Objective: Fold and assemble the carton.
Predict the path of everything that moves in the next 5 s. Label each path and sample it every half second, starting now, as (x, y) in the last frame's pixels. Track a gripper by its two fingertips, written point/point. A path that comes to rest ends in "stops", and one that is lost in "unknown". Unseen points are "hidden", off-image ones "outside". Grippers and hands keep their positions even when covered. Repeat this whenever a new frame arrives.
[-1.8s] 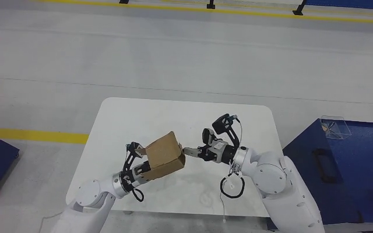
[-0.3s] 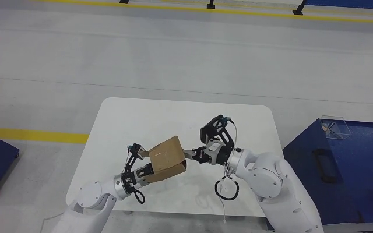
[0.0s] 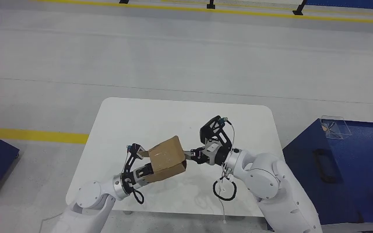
brown cardboard carton: (166, 160) (164, 158) (162, 159) (164, 158) (164, 158) (172, 150) (178, 157) (163, 161) (174, 170) stops
robot's left gripper: (173, 163)/(173, 163) (171, 163)/(171, 163) (170, 163)/(170, 163) (172, 162)/(172, 162) (173, 161)/(173, 161) (176, 159)/(176, 158) (191, 172)/(191, 172) (172, 171)/(172, 171) (187, 179)/(181, 174) (201, 188)/(186, 151) (203, 182)/(189, 147)
robot's right gripper: (177, 154)/(201, 133) (176, 153)/(200, 134) (181, 148)/(204, 131) (179, 149)/(202, 132) (249, 103)/(274, 99) stops

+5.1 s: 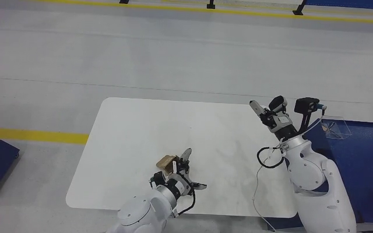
brown cardboard carton: (174, 170) (174, 170) (174, 170) (174, 170) (174, 170) (174, 170) (174, 170) (174, 170) (174, 170) (172, 168) (168, 164)
robot's left gripper: (203, 182)/(188, 147) (165, 174)/(166, 143) (134, 193)/(153, 165) (140, 197)/(162, 172) (150, 195)/(171, 171) (155, 195)/(175, 171) (161, 191)/(178, 164) (168, 188)/(179, 157) stops
robot's right gripper: (250, 103)/(274, 99) (209, 120)/(237, 113) (186, 146)/(210, 132) (183, 145)/(207, 134) (179, 161)/(201, 145) (178, 164)/(199, 148) (177, 157)/(199, 139) (193, 160)/(210, 139) (197, 180)/(209, 154) (188, 170)/(204, 145) (180, 156)/(198, 134)

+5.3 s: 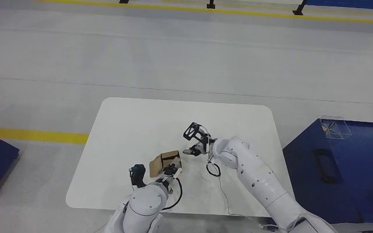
brown cardboard carton: (167, 164) (167, 164) (167, 164) (167, 164) (168, 164) (167, 164) (164, 163) (166, 163) (173, 163) (180, 163) (180, 163)
robot's left gripper: (168, 186)/(178, 156) (167, 175)/(167, 147) (169, 176)/(164, 158) (165, 174)/(158, 160) (165, 174)/(154, 158) (160, 173)/(148, 155) (148, 168)/(135, 154) (147, 161)/(133, 152) (159, 161)/(148, 151) (165, 162)/(152, 152) (164, 169)/(164, 158)
robot's right gripper: (183, 153)/(200, 132) (181, 145)/(202, 121) (172, 151)/(194, 128) (167, 156)/(188, 134) (166, 157)/(187, 134) (165, 157)/(186, 134) (165, 158)/(185, 135) (164, 159)/(184, 136) (177, 142)/(202, 126) (187, 135)/(212, 121) (185, 136)/(211, 122)

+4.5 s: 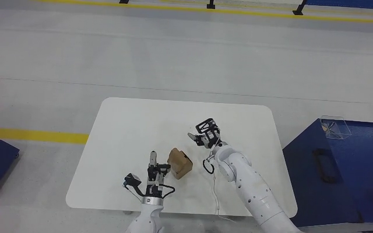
robot's left gripper: (165, 162)/(152, 152) (164, 169)/(164, 158) (157, 169)/(168, 154) (165, 173)/(178, 157) (172, 165)/(179, 156) (172, 166)/(179, 157) (173, 167)/(180, 158) (174, 168)/(181, 160) (173, 168)/(181, 159) (172, 168)/(180, 158) (161, 158)/(179, 153)
robot's right gripper: (187, 135)/(212, 121) (185, 136)/(211, 122) (187, 138)/(212, 124) (187, 139)/(213, 125) (184, 143)/(209, 127) (185, 146)/(209, 129) (183, 150)/(206, 133) (185, 150)/(207, 134) (188, 145)/(212, 130) (185, 154)/(207, 136) (189, 145)/(213, 129)

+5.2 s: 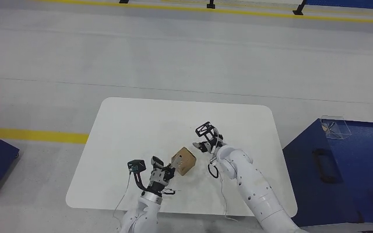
robot's left gripper: (159, 156)/(181, 156) (158, 155)/(184, 175) (164, 161)/(188, 182) (167, 159)/(187, 177) (176, 163)/(190, 173) (183, 179)/(194, 176) (158, 157)/(185, 160) (186, 152)/(194, 156) (188, 154)/(188, 154) (187, 156)/(188, 156) (171, 148)/(172, 148)
robot's right gripper: (192, 145)/(216, 130) (178, 152)/(198, 132) (180, 143)/(203, 127) (180, 143)/(203, 127) (195, 126)/(221, 116) stops

